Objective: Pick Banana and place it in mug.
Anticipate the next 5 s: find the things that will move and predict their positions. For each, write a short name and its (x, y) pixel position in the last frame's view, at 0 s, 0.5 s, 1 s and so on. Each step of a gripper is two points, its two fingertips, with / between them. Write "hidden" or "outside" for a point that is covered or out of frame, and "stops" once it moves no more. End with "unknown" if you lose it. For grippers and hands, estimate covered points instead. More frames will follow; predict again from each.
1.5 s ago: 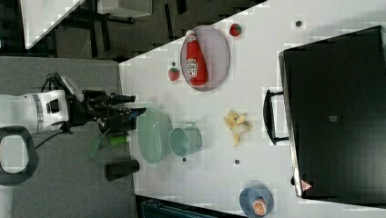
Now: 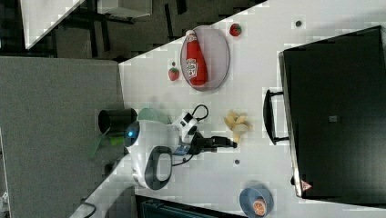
peeled toy banana: (238, 126) (238, 126) (231, 128) (222, 131) (204, 132) (169, 132) (157, 133) (163, 136) (168, 139) (182, 140) (182, 140)
robot gripper: (236, 145)/(229, 141) (242, 126)/(236, 124) (237, 125)/(231, 123) (227, 131)/(222, 128) (209, 134)/(204, 132) (173, 134)/(169, 132) (161, 135)/(157, 134) (167, 138)/(163, 137) (173, 142)/(168, 140) (175, 135)/(168, 134) (159, 132)/(152, 130)

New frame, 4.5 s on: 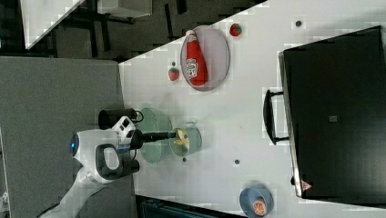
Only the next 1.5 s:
robot gripper: (176, 135)/(169, 134) (160, 132)/(153, 130) (151, 135)/(137, 126) (148, 138)/(128, 124)

